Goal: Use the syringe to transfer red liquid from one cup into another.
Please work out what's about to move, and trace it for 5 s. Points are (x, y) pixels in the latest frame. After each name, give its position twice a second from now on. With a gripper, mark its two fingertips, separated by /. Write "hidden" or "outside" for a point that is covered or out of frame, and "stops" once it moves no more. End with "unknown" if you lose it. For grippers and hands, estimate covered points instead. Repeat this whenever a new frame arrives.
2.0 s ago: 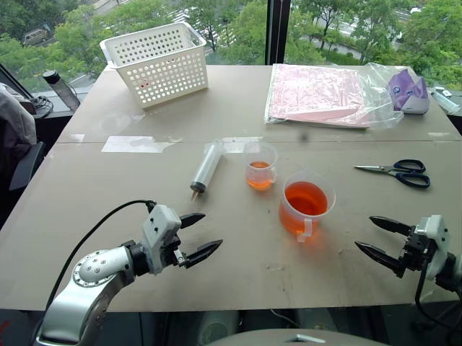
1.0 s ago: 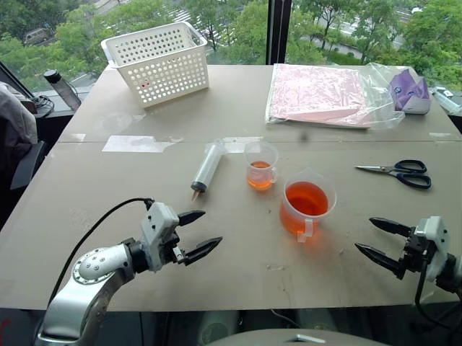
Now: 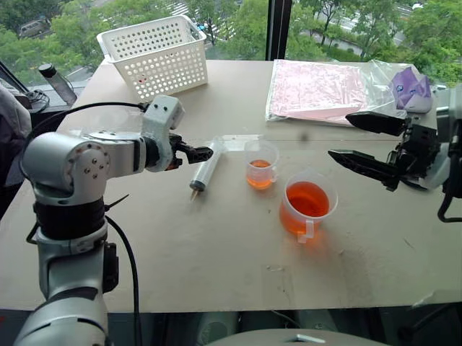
clear plastic syringe: (207, 168) (203, 164) (201, 163) (193, 158) (206, 112) (222, 42) (313, 112) (329, 134) (328, 149) (327, 152) (326, 154)
left gripper: (198, 151)/(214, 152) (193, 157)/(210, 167) (193, 156)/(212, 166) (189, 154)/(201, 161) (208, 107)/(219, 113) (224, 37)/(241, 45) (312, 105)/(327, 128) (328, 128)/(342, 149) (330, 143)/(342, 162) (329, 146)/(341, 165) (327, 147)/(339, 167)
right gripper: (345, 117)/(328, 151) (320, 125)/(305, 161) (313, 128)/(300, 169) (313, 125)/(297, 165) (313, 126)/(297, 165) (343, 92)/(323, 125) (401, 78)/(371, 108) (391, 68)/(360, 105) (364, 103)/(335, 127) (354, 113)/(340, 125) (345, 121)/(338, 128)

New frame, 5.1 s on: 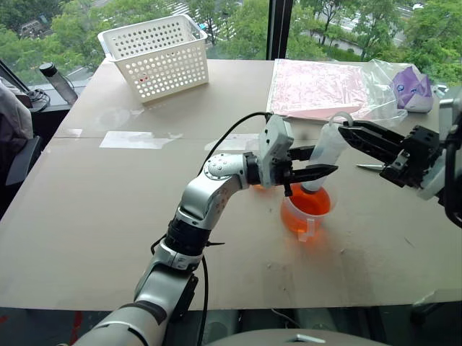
clear plastic syringe: (326, 155) (323, 159) (323, 164) (324, 157) (325, 155) (325, 155) (325, 156) (324, 131) (323, 86) (288, 68) (279, 92)
left gripper: (327, 148)/(339, 167) (324, 153)/(335, 173) (326, 157)/(336, 178) (326, 153)/(336, 174) (326, 152)/(336, 172) (325, 153)/(336, 173) (324, 154)/(335, 175) (323, 131)/(336, 151) (321, 86)/(339, 105) (286, 66)/(304, 82) (277, 91)/(292, 108)
right gripper: (343, 123)/(338, 128) (340, 127)/(336, 132) (344, 132)/(340, 138) (346, 123)/(341, 128) (346, 119)/(342, 125) (347, 119)/(343, 124) (347, 119)/(343, 124) (370, 105)/(359, 113) (398, 87)/(382, 94) (401, 78)/(384, 86) (369, 64)/(350, 75)

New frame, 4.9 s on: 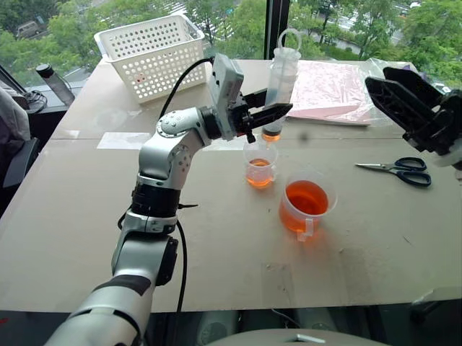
clear plastic syringe: (280, 89) (274, 104) (274, 107) (272, 109) (272, 113) (271, 121) (264, 110) (264, 107) stops
left gripper: (278, 89)/(293, 105) (273, 102)/(287, 117) (272, 105)/(287, 120) (271, 107)/(285, 122) (271, 109)/(286, 124) (270, 114)/(284, 128) (263, 104)/(279, 117) (263, 100)/(279, 113) (265, 99)/(279, 112) (265, 98)/(279, 112) (266, 94)/(287, 120)
right gripper: (383, 69)/(365, 79) (313, 44)/(288, 56) (290, 60)/(276, 66) (285, 61)/(276, 66) (283, 68)/(275, 74) (280, 79)/(273, 86) (284, 71)/(259, 89) (300, 86)/(281, 99) (276, 95)/(253, 112) (272, 88)/(253, 98) (271, 87)/(253, 97)

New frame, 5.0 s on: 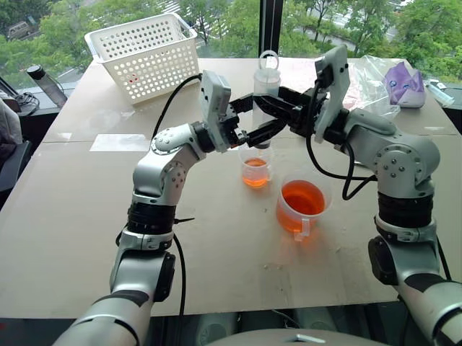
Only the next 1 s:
clear plastic syringe: (265, 103) (309, 71) (389, 175)
left gripper: (266, 94)/(287, 120) (234, 66)/(253, 92) (201, 136)/(215, 162)
right gripper: (271, 87)/(253, 97) (315, 55)/(301, 57) (380, 156)/(370, 164)

